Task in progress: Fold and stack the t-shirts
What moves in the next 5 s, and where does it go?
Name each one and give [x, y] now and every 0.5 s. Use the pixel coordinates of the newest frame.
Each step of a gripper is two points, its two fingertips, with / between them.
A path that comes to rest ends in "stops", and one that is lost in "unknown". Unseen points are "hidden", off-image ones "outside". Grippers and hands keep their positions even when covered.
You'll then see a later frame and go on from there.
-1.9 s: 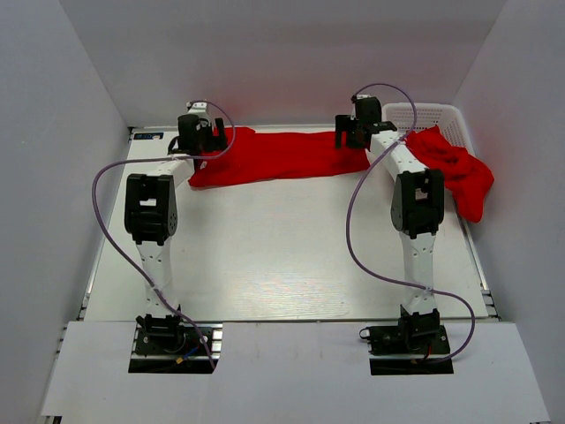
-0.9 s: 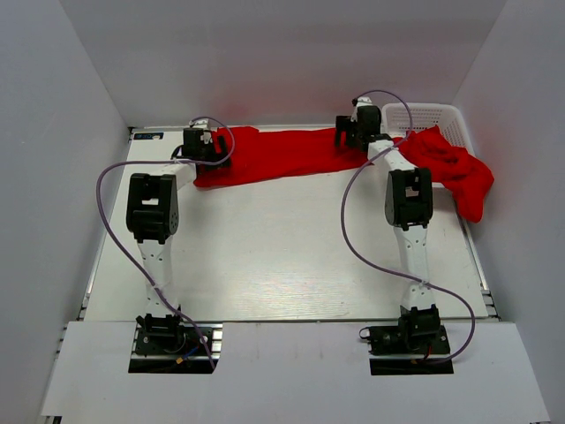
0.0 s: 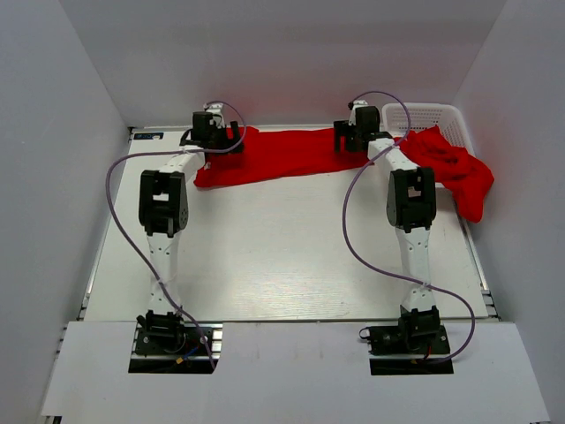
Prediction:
red t-shirt: [277, 155] [283, 158] [274, 190] [273, 194] stops
robot's left gripper: [223, 149]/[244, 147] [232, 149]/[252, 146] [245, 140]/[263, 137] [270, 137]/[287, 136] [266, 133]/[284, 130] [232, 120]/[258, 117] [217, 245]/[243, 241] [220, 249]/[246, 246] [233, 256]/[259, 257] [243, 261]/[268, 264] [255, 263]/[258, 264]
robot's right gripper: [336, 147]/[358, 145] [335, 171]/[356, 175] [289, 261]/[306, 253] [252, 281]/[261, 268] [252, 253]/[268, 237] [295, 242]/[321, 234] [283, 249]/[306, 238] [289, 252]/[313, 242] [299, 250]/[325, 242] [301, 253]/[324, 249] [313, 255]/[317, 254]

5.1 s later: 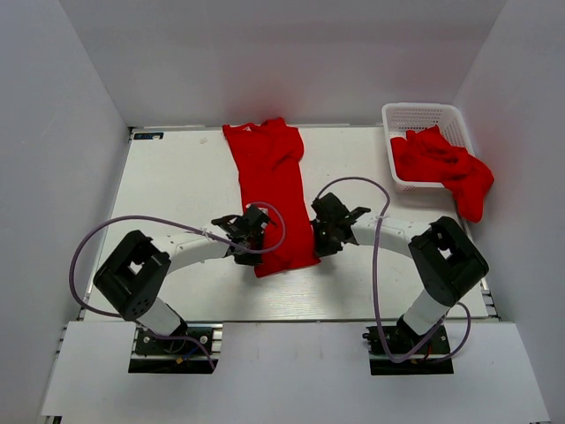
red t-shirt: [273, 194] [269, 203] [268, 196] [266, 181] [265, 176] [264, 173] stops
robot's left gripper: [257, 265]/[257, 265] [249, 276]/[249, 276] [259, 252]/[259, 252] [245, 217]/[245, 217] [239, 197]/[239, 197] [237, 181]/[237, 181] [237, 175]/[237, 175] [220, 172]/[245, 166] [214, 194]/[240, 189] [211, 203]/[236, 198] [205, 205]/[232, 200]
robot's right gripper: [315, 256]/[315, 256] [316, 263]/[316, 263] [305, 250]/[305, 250] [298, 212]/[298, 212] [294, 184]/[294, 184] [297, 173]/[297, 173] [296, 169]/[296, 169] [283, 165]/[303, 161] [266, 181]/[284, 172] [258, 193]/[276, 185] [251, 185]/[268, 177]

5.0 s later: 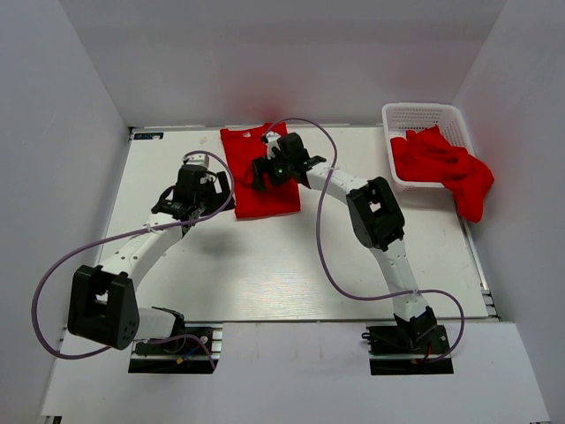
red t-shirt: [263, 170] [263, 170] [263, 170] [263, 170] [263, 170] [264, 173] [267, 188] [264, 185] stops
robot's left gripper: [206, 205]/[232, 200] [204, 207]/[230, 202] [211, 213]/[237, 209] [221, 215]/[246, 213] [225, 219]/[246, 217] [244, 217]/[244, 217] [245, 225]/[245, 225] [237, 202]/[237, 202] [229, 171]/[229, 171] [225, 174]/[225, 174] [209, 172]/[233, 164]
robot's right gripper: [252, 187]/[270, 179] [247, 162]/[266, 154] [268, 161]/[290, 155] [292, 193]/[316, 191] [293, 203]/[312, 202] [296, 209]/[296, 209] [306, 224]/[306, 224] [300, 191]/[300, 191] [289, 154]/[289, 154] [281, 154]/[281, 154] [275, 152]/[294, 152]

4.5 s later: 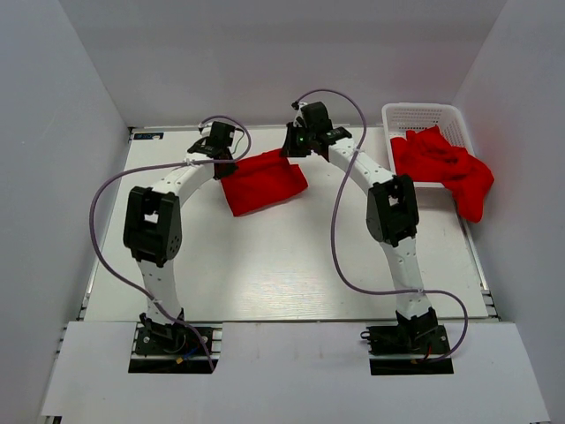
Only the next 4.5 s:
red t-shirt: [263, 182] [263, 181] [263, 181] [264, 178] [239, 162] [191, 150] [176, 143] stops
robot's left gripper: [225, 173]/[225, 173] [209, 173]/[233, 164] [211, 187]/[234, 181] [231, 182]/[237, 181] [209, 158]/[209, 158] [162, 152]/[162, 152] [146, 143]/[146, 143] [132, 135]/[156, 137] [169, 136]/[194, 133] [240, 197]/[266, 199]
robot's right gripper: [282, 154]/[282, 154] [274, 152]/[293, 152] [287, 160]/[309, 157] [301, 181]/[324, 178] [310, 185]/[334, 182] [311, 178]/[336, 175] [311, 182]/[335, 178] [309, 181]/[333, 178] [316, 183]/[340, 182] [330, 205]/[355, 206]

